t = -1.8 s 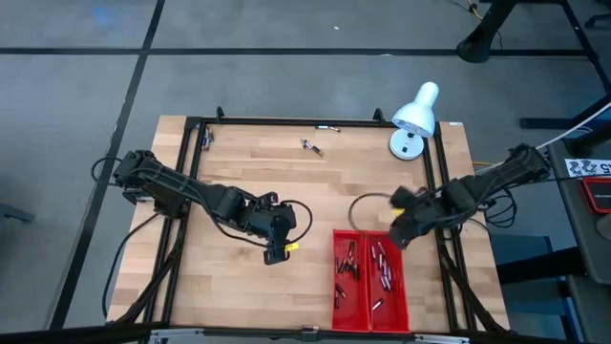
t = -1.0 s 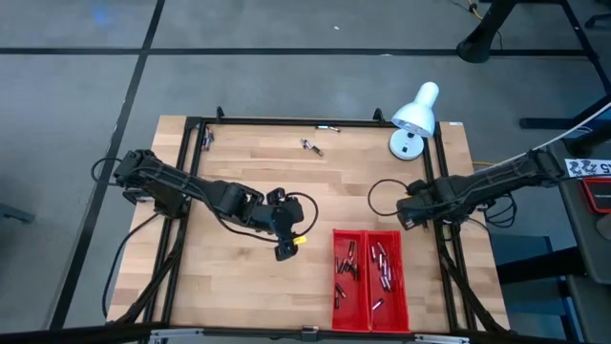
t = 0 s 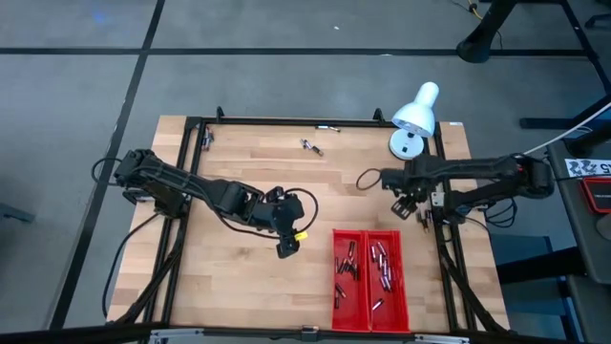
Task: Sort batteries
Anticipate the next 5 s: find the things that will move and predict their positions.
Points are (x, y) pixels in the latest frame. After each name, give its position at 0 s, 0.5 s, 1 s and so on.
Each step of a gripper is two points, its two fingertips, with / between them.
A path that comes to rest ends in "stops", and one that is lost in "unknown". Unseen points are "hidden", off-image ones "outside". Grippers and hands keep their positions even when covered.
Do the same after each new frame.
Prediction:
black and copper battery: (419, 217) (419, 217) (419, 217) hidden hidden hidden hidden hidden (345, 245) stops
black and copper battery: (425, 225) (425, 225) (425, 225) (423, 223) (418, 222) (412, 221) hidden hidden hidden hidden hidden
robot's right gripper: (410, 207)/(418, 198) (413, 212)/(421, 204) (416, 220)/(423, 212) (416, 220)/(421, 215) (402, 213)/(403, 211) (381, 202)/(382, 200) (364, 237)/(364, 234) (353, 246)/(354, 241) (361, 237)/(363, 229) (375, 198)/(381, 195) (369, 202)/(378, 198)

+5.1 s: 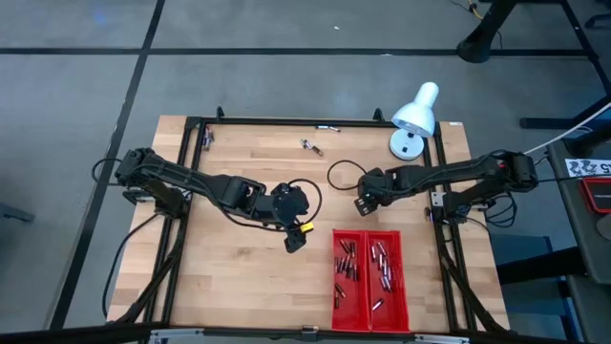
robot's left gripper: (307, 213)/(313, 228) (307, 213)/(313, 227) (307, 212)/(313, 227) (306, 212)/(312, 227) (296, 216)/(301, 231) (294, 215)/(298, 230) (295, 215)/(297, 232) (297, 214)/(298, 230) (301, 190)/(307, 204) (297, 189)/(301, 203) (296, 190)/(299, 205)
robot's right gripper: (367, 203)/(378, 197) (359, 209)/(372, 203) (364, 208)/(366, 206) (353, 208)/(355, 206) (350, 227)/(352, 225) (345, 246)/(348, 242) (341, 250)/(345, 244) (361, 229)/(364, 225) (395, 198)/(395, 198) (411, 207)/(414, 198) (421, 216)/(425, 201)

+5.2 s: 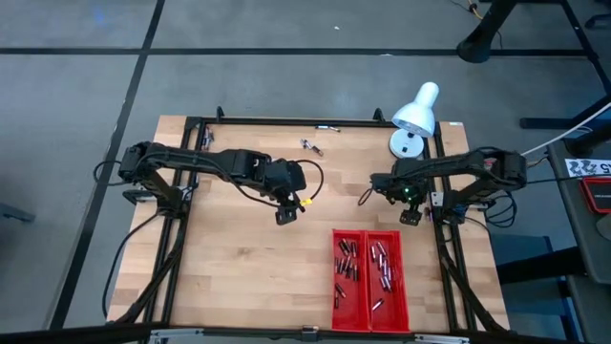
robot's right gripper: (417, 217)/(423, 200) (423, 221)/(429, 203) (421, 221)/(428, 205) (420, 222)/(428, 206) (418, 223)/(427, 209) (413, 224)/(422, 211) (415, 229)/(427, 218) (416, 226)/(419, 223) (406, 215)/(408, 214) (379, 203)/(380, 201) (355, 237)/(355, 234)

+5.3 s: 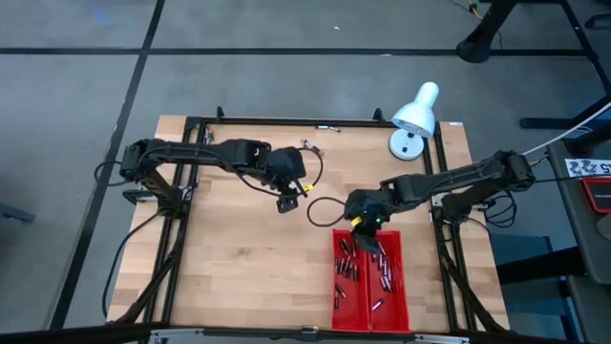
robot's left gripper: (295, 181)/(299, 195) (296, 182)/(298, 196) (272, 183)/(276, 196) (260, 177)/(267, 189) (274, 176)/(280, 188) (276, 178)/(282, 190) (275, 182)/(281, 195) stops
robot's right gripper: (353, 240)/(353, 237) (357, 246)/(357, 240) (363, 234)/(364, 228) (375, 212)/(378, 206) (406, 215)/(410, 210) (408, 214)/(410, 208) (413, 209)/(413, 202) (422, 210)/(422, 196) (420, 211)/(420, 195) (417, 211)/(417, 195) (426, 221)/(429, 206)

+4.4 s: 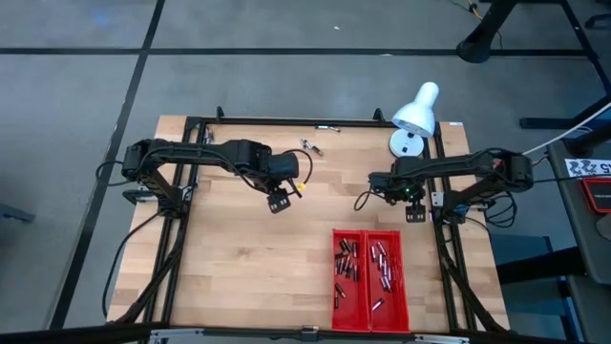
black and copper battery: (344, 247) (344, 247) (344, 247) (344, 247) (344, 247) (344, 247) (344, 247) (344, 247) (344, 247) (340, 247) (327, 251)
black and copper battery: (347, 246) (347, 246) (347, 246) (347, 246) (347, 246) (347, 246) (347, 246) (347, 246) (347, 246) (344, 246) (331, 249)
black and copper battery: (341, 254) (341, 254) (341, 254) (341, 254) (341, 254) (341, 254) (341, 254) (341, 254) (341, 254) (338, 255) (326, 260)
silver battery: (430, 215) (430, 215) (430, 215) (430, 215) (430, 215) (430, 215) (429, 217) (428, 222) (427, 225) (422, 223) (401, 218)
robot's right gripper: (418, 210)/(417, 194) (421, 220)/(425, 205) (426, 221)/(429, 206) (432, 224)/(435, 209) (430, 227)/(434, 212) (425, 228)/(428, 213) (424, 229)/(428, 215) (424, 225)/(426, 221) (423, 225)/(424, 222) (419, 223)/(420, 222) (393, 214)/(394, 213)

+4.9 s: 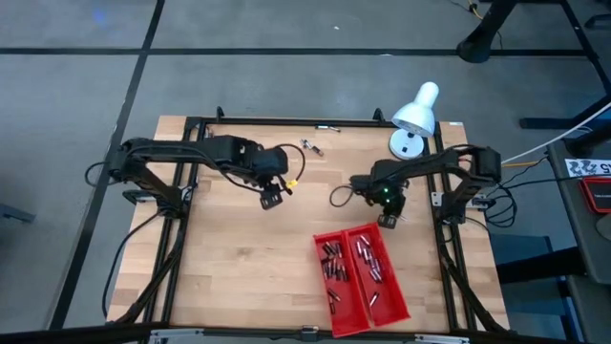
silver battery: (401, 218) hidden hidden hidden hidden hidden (356, 254) stops
robot's left gripper: (273, 175)/(279, 189) (272, 171)/(277, 185) (274, 171)/(279, 185) (284, 178)/(288, 193) (284, 173)/(289, 187) (285, 173)/(289, 187) (289, 173)/(294, 187) (278, 161)/(286, 174) (273, 163)/(282, 176) stops
robot's right gripper: (398, 216)/(399, 215) (388, 202)/(388, 201) (390, 193)/(390, 191) (369, 206)/(369, 205) (363, 238)/(364, 236) (365, 243)/(368, 235) (338, 201)/(341, 196) (313, 158)/(317, 154) (316, 156)/(325, 145) stops

